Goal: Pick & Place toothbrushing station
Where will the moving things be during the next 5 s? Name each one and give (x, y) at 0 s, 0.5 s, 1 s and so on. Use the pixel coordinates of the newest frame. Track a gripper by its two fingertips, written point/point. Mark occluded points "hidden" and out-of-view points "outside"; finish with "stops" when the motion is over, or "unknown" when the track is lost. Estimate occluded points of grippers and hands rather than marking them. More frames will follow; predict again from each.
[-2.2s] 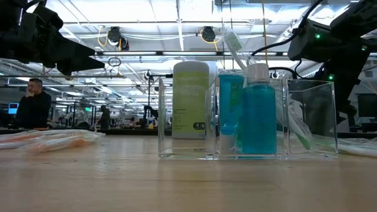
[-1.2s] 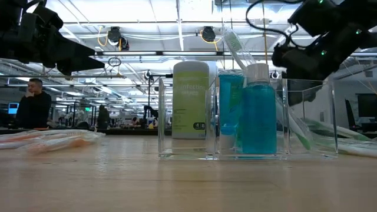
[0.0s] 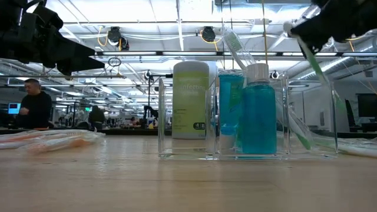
green and white toothbrush: (316, 68) (325, 28) (318, 7) (272, 28) (277, 66) (282, 77) (284, 88) (287, 96) (290, 99) stops
robot's right gripper: (291, 23)/(290, 25) outside outside outside (249, 13)/(248, 16) (255, 22)/(254, 25) (256, 30)/(254, 34) (251, 40)/(248, 52) (266, 9)/(260, 26) (286, 85)/(287, 92) (292, 122)/(296, 123)

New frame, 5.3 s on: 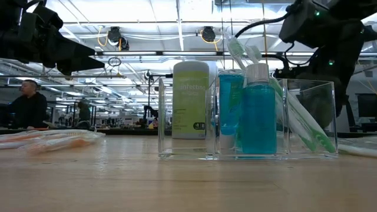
wrapped green toothbrush: (345, 144) (344, 142) (343, 141) (341, 132) (333, 96) (325, 60) (356, 9) (304, 6) (278, 38) (280, 56) (281, 73)
robot's right gripper: (299, 135)/(302, 135) (300, 135)/(305, 137) (305, 137)/(306, 137) (285, 120)/(285, 120) (269, 87)/(269, 87) (256, 42)/(256, 42) outside outside outside (243, 6)/(243, 6) (242, 24)/(242, 24)

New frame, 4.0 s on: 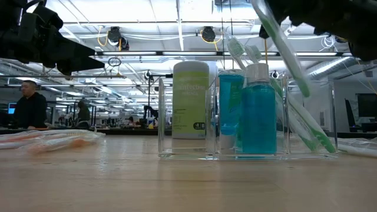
wrapped green toothbrush: (278, 38) (280, 56) (281, 73) (283, 87) (284, 87) stops
wrapped green toothbrush: (346, 149) (346, 149) (346, 149) (346, 149) (346, 149) (346, 149) (346, 149) (346, 149) (342, 146) (339, 145) (325, 133)
robot's right gripper: outside (243, 6)/(243, 6) (242, 24)/(242, 24) (246, 14)/(239, 21) (255, 14)/(246, 25) (276, 87)/(276, 88) (277, 124)/(278, 124) (278, 130)/(281, 129) (282, 132)/(285, 131) (283, 132)/(285, 131) (285, 128)/(285, 128)

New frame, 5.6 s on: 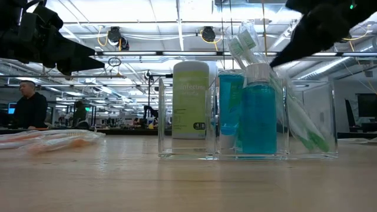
wrapped green toothbrush: (296, 104) (283, 54) (276, 20) (283, 21) (294, 57) (304, 84) (312, 77) (298, 85) (299, 94) stops
robot's right gripper: (271, 59)/(271, 59) (267, 16)/(267, 16) outside outside outside (290, 28)/(290, 28) (310, 6)/(310, 6) (299, 35)/(299, 35) outside outside outside/(343, 0)

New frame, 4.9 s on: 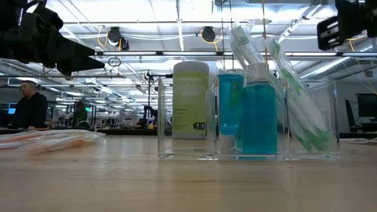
robot's left gripper: (100, 61)/(95, 53) (101, 52)/(96, 39) (101, 53)/(98, 41) (99, 67)/(97, 55) (89, 87)/(92, 75) (31, 125)/(49, 125) (26, 137)/(44, 140) (32, 137)/(46, 139) (45, 139)/(45, 139) (60, 137)/(60, 137) (80, 126)/(80, 126)
robot's right gripper: outside (331, 12)/(322, 18) (300, 35)/(297, 37) (293, 52)/(293, 53) stops

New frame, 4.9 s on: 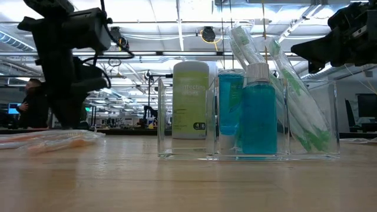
robot's left gripper: (75, 130)/(75, 130) (93, 113)/(93, 113) (60, 124)/(73, 125) (49, 145)/(65, 146) (58, 146)/(59, 146) (72, 136)/(72, 136) (126, 88)/(126, 88) outside outside outside outside

